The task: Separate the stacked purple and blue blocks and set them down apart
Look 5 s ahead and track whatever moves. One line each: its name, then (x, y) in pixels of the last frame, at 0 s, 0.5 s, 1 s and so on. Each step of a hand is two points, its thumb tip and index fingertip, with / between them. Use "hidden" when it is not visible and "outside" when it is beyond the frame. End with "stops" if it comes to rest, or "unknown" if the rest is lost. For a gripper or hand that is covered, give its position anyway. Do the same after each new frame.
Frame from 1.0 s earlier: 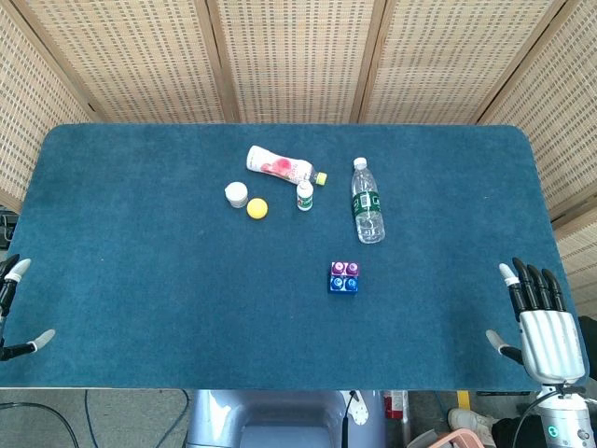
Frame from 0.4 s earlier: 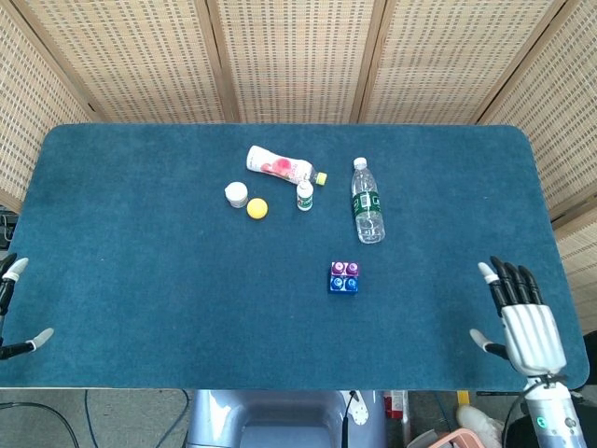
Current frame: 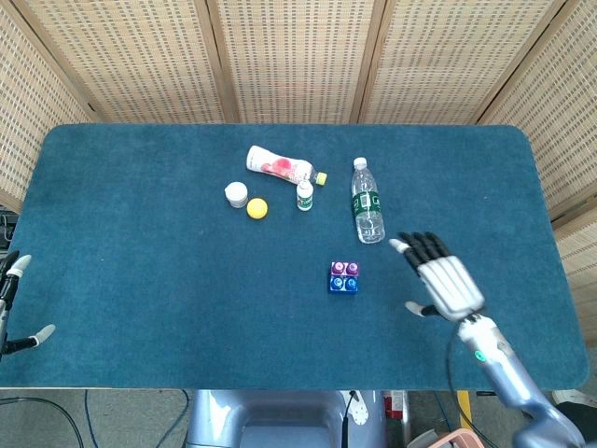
purple block: (345, 270) (345, 270) (345, 270) (345, 270) (346, 268) (334, 258) (302, 240) (278, 229) (268, 235) (266, 238) (264, 239)
blue block: (343, 280) (343, 280) (343, 280) (343, 280) (344, 279) (330, 270) (291, 253) (263, 244) (253, 249) (251, 251) (249, 253)
left robot hand: (54, 327)/(30, 256) (57, 325)/(35, 256) (59, 325)/(37, 256) (59, 325)/(37, 256) (59, 325)/(39, 256) (74, 316)/(59, 246) (110, 294)/(106, 221) (173, 281)/(181, 207) (210, 270)/(222, 206) (225, 275)/(238, 221) (243, 279)/(249, 227)
right robot hand: (407, 304)/(390, 241) (346, 283)/(333, 241) (347, 272)/(341, 245) (342, 274)/(338, 252) (348, 275)/(345, 259) (338, 266)/(336, 252) (307, 250)/(308, 234) (283, 241)/(285, 225) (272, 247)/(276, 231) (270, 248)/(273, 233) (267, 250)/(271, 235)

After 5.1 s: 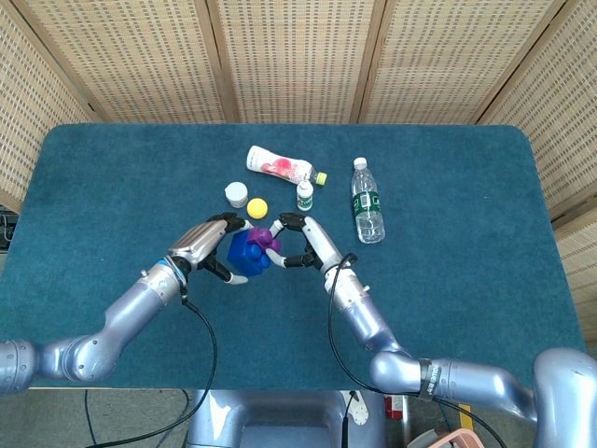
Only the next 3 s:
purple block: (263, 240) (266, 239) (274, 236) (293, 233) (315, 259) (320, 279) (319, 281)
blue block: (249, 253) (249, 251) (233, 245) (174, 234) (131, 243) (148, 282) (150, 296)
left robot hand: (246, 280)/(252, 228) (251, 273)/(253, 228) (236, 266)/(237, 224) (177, 255)/(179, 214) (130, 256)/(132, 212) (122, 268)/(115, 202) (76, 288)/(47, 219)
right robot hand: (267, 250)/(271, 235) (269, 251)/(273, 236) (278, 246)/(282, 231) (296, 241)/(300, 227) (321, 268)/(318, 245) (348, 289)/(332, 231) (385, 289)/(374, 227)

